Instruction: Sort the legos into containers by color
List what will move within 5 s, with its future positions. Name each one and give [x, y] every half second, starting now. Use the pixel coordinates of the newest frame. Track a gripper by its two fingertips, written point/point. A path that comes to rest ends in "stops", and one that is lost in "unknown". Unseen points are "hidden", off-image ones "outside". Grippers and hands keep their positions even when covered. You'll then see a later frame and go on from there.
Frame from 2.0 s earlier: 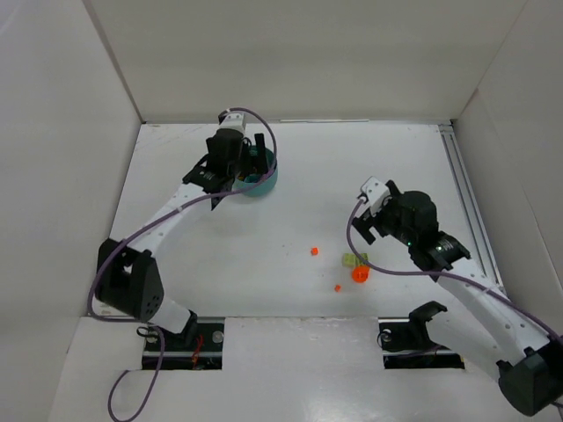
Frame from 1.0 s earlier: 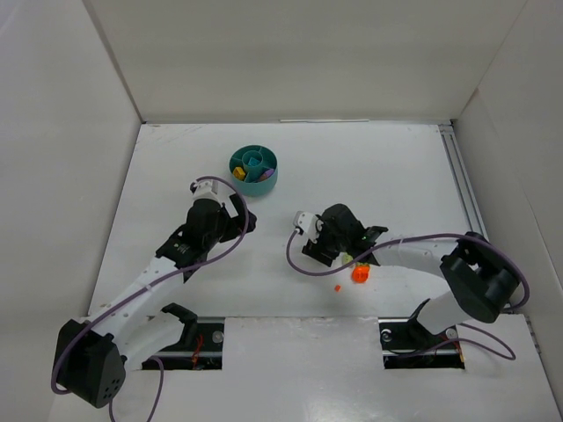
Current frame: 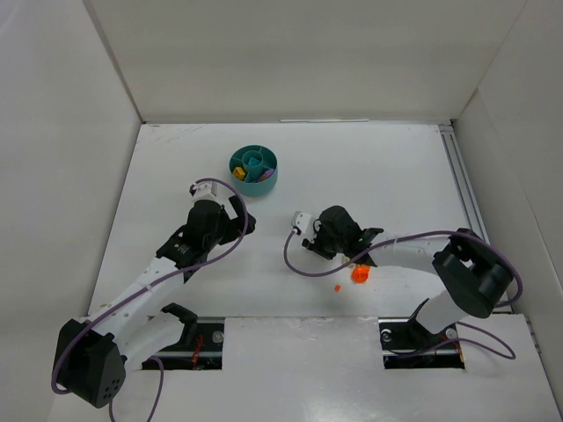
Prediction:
robot's left gripper: [226, 229]/[254, 219] [226, 229]/[254, 219] [226, 229]/[254, 219] [226, 229]/[254, 219] [220, 226]/[248, 214] [211, 212]/[239, 197] [202, 204]/[228, 188] [203, 202]/[230, 187] [240, 205]/[269, 203] [324, 263]/[342, 281] [352, 273]/[364, 286]
robot's right gripper: [313, 249]/[315, 242] [314, 249]/[318, 239] [318, 249]/[321, 241] [319, 247]/[320, 243] [303, 221]/[305, 216] [278, 157]/[280, 153] [267, 153]/[268, 149] [263, 161]/[270, 144] [313, 157]/[332, 134] [377, 195]/[406, 178] [396, 203]/[428, 188]

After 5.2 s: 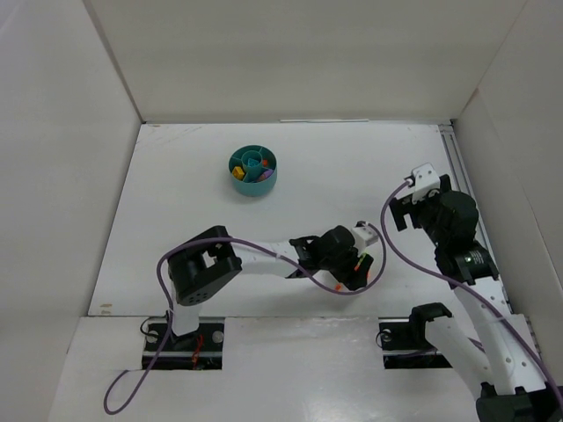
large round orange lego: [362, 274] [363, 273] [363, 274] [351, 248] [331, 206] hidden hidden hidden [268, 164] hidden hidden
robot's left gripper: [354, 271]/[366, 283] [356, 269]/[366, 279] [356, 273]/[362, 278] [355, 269]/[361, 273] [293, 174]/[300, 174] [265, 149]/[272, 147] [262, 151]/[268, 149] [260, 155]/[268, 153] [259, 157]/[271, 154] [264, 160]/[297, 156] [265, 207]/[297, 208]
robot's right gripper: [396, 204]/[428, 189] [396, 204]/[429, 190] [398, 204]/[431, 191] [399, 206]/[432, 193] [403, 206]/[436, 193] [404, 209]/[436, 196] [405, 209]/[437, 197] [404, 210]/[436, 197] [403, 210]/[435, 197] [368, 221]/[392, 202] [332, 267]/[341, 254]

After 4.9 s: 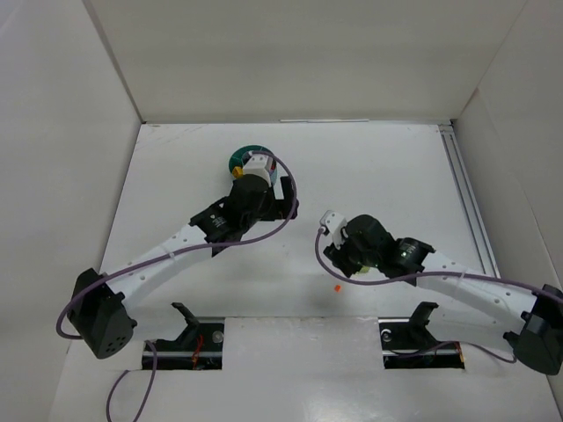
robot's left gripper: [265, 201]/[297, 201] [263, 214]/[294, 214] [259, 216]/[291, 215] [258, 217]/[290, 215] [257, 217]/[289, 215] [254, 216]/[286, 213] [222, 208]/[252, 196] [203, 212]/[230, 194] [202, 206]/[228, 189] [205, 207]/[232, 191] [213, 207]/[240, 194]
robot's right gripper: [334, 263]/[342, 250] [332, 283]/[338, 273] [335, 292]/[341, 282] [333, 290]/[337, 283] [332, 290]/[337, 284] [334, 290]/[337, 287] [307, 246]/[310, 242] [278, 163]/[280, 159] [264, 150]/[266, 146] [261, 150]/[265, 141] [263, 156]/[273, 135]

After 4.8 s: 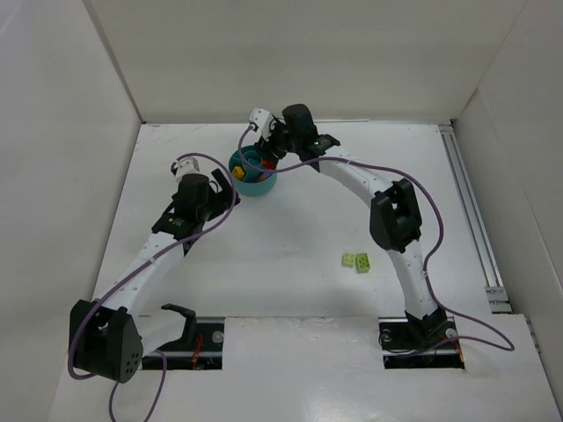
robot's left gripper: [208, 207]/[236, 193] [234, 205]/[263, 199] [307, 246]/[335, 259] [327, 260]/[354, 275] [332, 257]/[358, 270] [337, 254]/[349, 259] [339, 253]/[348, 256] [320, 219]/[329, 221] [253, 160]/[263, 158] [234, 149]/[242, 147] [231, 146]/[240, 144]
robot's right gripper: [260, 154]/[268, 136] [292, 159]/[309, 134] [380, 193]/[411, 178] [391, 206]/[423, 193] [395, 209]/[427, 196] [396, 209]/[429, 196] [396, 209]/[428, 196] [396, 210]/[428, 196] [392, 214]/[422, 199] [385, 210]/[413, 194] [384, 209]/[412, 193]

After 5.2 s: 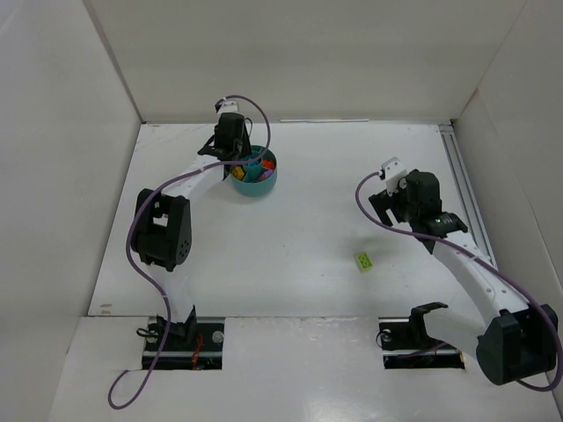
lime green rectangular lego: [363, 261] [363, 261] [363, 261] [363, 261] hidden [348, 244] [340, 232] [338, 231] [335, 232] [307, 206] [238, 141]
robot's left gripper: [236, 147]/[244, 145] [235, 150]/[248, 148] [225, 149]/[253, 144] [231, 166]/[263, 162] [238, 181]/[269, 178] [281, 200]/[307, 207] [317, 229]/[334, 241] [324, 223]/[339, 232] [331, 226]/[335, 229] [313, 207]/[317, 208] [229, 138]/[235, 136]
robot's right gripper: [384, 210]/[411, 194] [384, 209]/[411, 193] [378, 214]/[403, 196] [354, 267]/[375, 248] [358, 269]/[368, 262] [348, 258]/[356, 250] [337, 238]/[343, 228] [332, 238]/[338, 227] [329, 239]/[335, 228] [327, 236]/[346, 208] [350, 216]/[375, 195]

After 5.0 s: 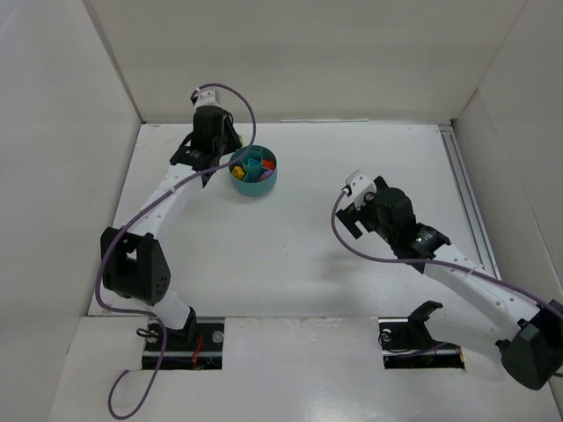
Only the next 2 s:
lime green rectangular lego: [238, 141] [238, 144] [245, 147] [249, 149] [250, 149]
robot's left gripper: [231, 139]/[237, 137] [232, 144]/[238, 144] [238, 144]/[244, 144] [224, 145]/[249, 145] [195, 185]/[224, 172]
robot's right gripper: [349, 216]/[373, 194] [358, 212]/[382, 192] [357, 215]/[380, 194] [362, 211]/[386, 191] [379, 212]/[409, 197]

